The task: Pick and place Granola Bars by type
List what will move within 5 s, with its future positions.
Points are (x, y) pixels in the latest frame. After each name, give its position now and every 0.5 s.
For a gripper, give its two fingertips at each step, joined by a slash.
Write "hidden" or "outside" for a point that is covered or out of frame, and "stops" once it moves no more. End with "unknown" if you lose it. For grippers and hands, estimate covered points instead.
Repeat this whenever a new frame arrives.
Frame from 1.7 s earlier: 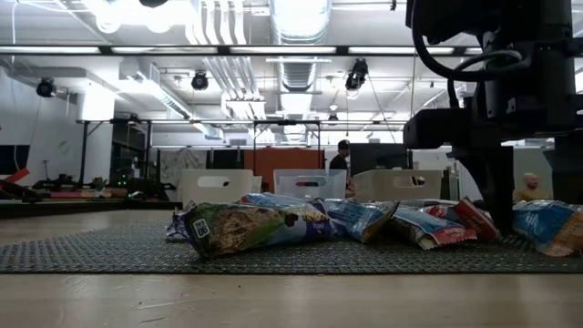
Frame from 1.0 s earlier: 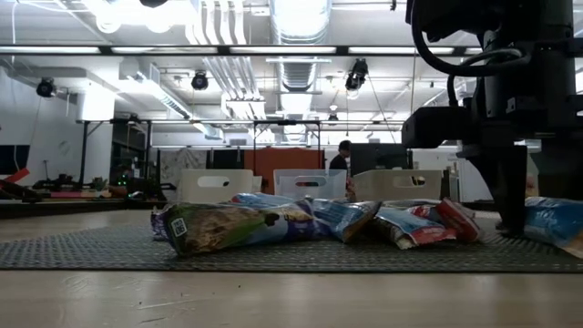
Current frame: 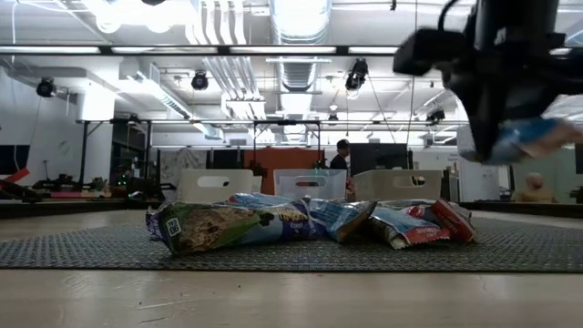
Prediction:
blue and orange granola bar: (521, 141) (479, 119) (437, 97) (411, 117) (399, 150) (394, 160) (398, 162) hidden hidden hidden hidden
robot's right gripper: (483, 158)/(495, 159) (428, 100)/(435, 103) (411, 93)/(416, 95) (397, 121)/(401, 123) (387, 155)/(392, 156) (378, 161)/(382, 162) (387, 164)/(392, 165) (388, 164)/(392, 165) (393, 172)/(403, 173) (379, 142)/(390, 146) (369, 76)/(377, 87)

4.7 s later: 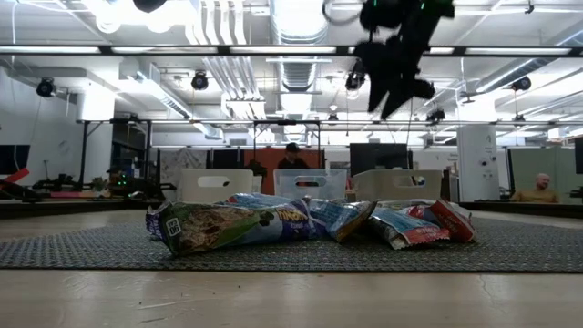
robot's left gripper: outside outside (222, 1)/outside (216, 69)/(216, 57) (221, 123)/(223, 116) (194, 144)/(194, 140) (185, 147)/(183, 144) (163, 141)/(159, 139) (151, 131)/(147, 126) (155, 127)/(151, 122) (164, 123)/(161, 118)
robot's right gripper: (370, 112)/(380, 119) (372, 62)/(379, 74) (380, 45)/(386, 61) (392, 73)/(399, 86) (403, 115)/(411, 123) (417, 167)/(422, 170) (410, 188)/(414, 189) (417, 189)/(421, 191) (426, 181)/(431, 185) (418, 179)/(422, 184) (418, 179)/(422, 184)

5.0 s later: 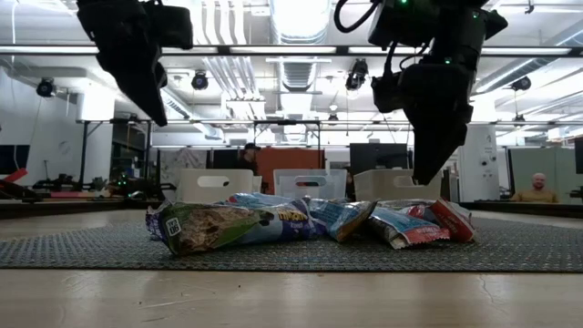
robot's left gripper: (164, 123)/(161, 118) (181, 118)/(179, 112) (187, 129)/(186, 123) (191, 129)/(190, 123) (195, 121)/(192, 112) (206, 106)/(198, 89) (201, 136)/(193, 124) (208, 140)/(201, 130) (209, 154)/(204, 147) (210, 195)/(203, 193) (218, 219)/(212, 220)
robot's right gripper: (418, 179)/(422, 184) (418, 179)/(422, 184) (417, 179)/(422, 184) (411, 177)/(417, 182) (399, 165)/(405, 172) stops

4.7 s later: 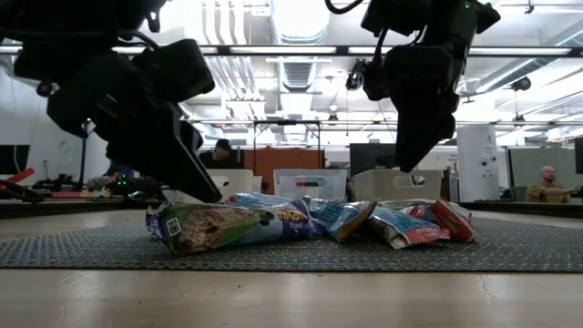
blue and purple granola bar: (220, 223) (220, 223) (218, 223) (214, 218) (213, 213) (211, 218) (209, 223) stops
robot's left gripper: (216, 201)/(210, 199) (214, 227)/(209, 229) (204, 236)/(197, 240) (205, 232)/(200, 234) (216, 198)/(210, 200) (254, 122)/(253, 120) (234, 140)/(231, 136) (208, 164)/(203, 155) (199, 193)/(192, 188) (196, 214)/(187, 211) (190, 232)/(183, 233)
robot's right gripper: (399, 164)/(404, 171) (399, 164)/(404, 170) (399, 164)/(404, 170) (399, 165)/(403, 170) (400, 165)/(403, 170) (405, 151)/(408, 156) (396, 116)/(398, 122) (396, 125)/(398, 129) stops

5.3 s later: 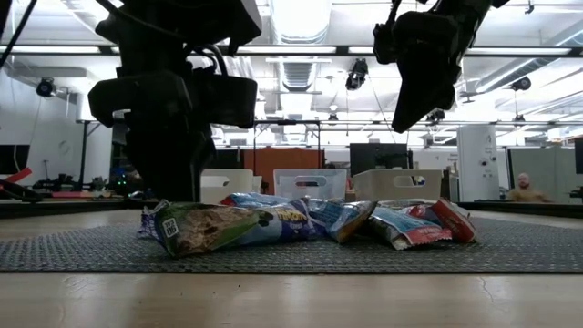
blue and purple granola bar: (214, 223) (221, 204) (259, 136) (287, 94) (299, 85) (303, 115) (308, 146) (310, 177) hidden hidden hidden
robot's left gripper: (187, 233)/(184, 233) (195, 218)/(192, 218) (229, 141)/(227, 137) (285, 97)/(287, 95) (295, 89)/(299, 87) (305, 116)/(309, 114) (309, 153)/(313, 150) (309, 167)/(315, 164) (311, 163)/(321, 157) (320, 91)/(321, 90) (309, 11)/(309, 11)
robot's right gripper: (395, 129)/(397, 132) (395, 129)/(397, 132) (400, 125)/(401, 128) (425, 106)/(425, 109) (425, 97)/(425, 100) (422, 99)/(422, 102) (422, 99)/(423, 102) (422, 99)/(422, 102) (422, 99)/(422, 102) (421, 99)/(422, 102) (413, 93)/(414, 96)

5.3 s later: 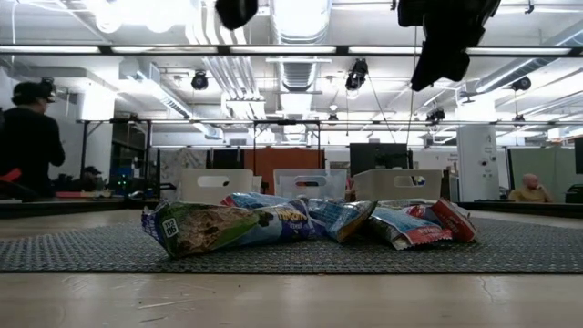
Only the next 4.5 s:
robot's left gripper: outside outside (201, 4)/(201, 4) (200, 6)/(200, 6) stops
robot's right gripper: (414, 85)/(414, 89) (404, 71)/(404, 71) (393, 66)/(393, 67) (370, 98)/(375, 108) (381, 161)/(387, 167) (390, 191)/(395, 194) (401, 216)/(406, 216) (403, 221)/(407, 221) (407, 220)/(408, 220) (397, 159)/(399, 160)

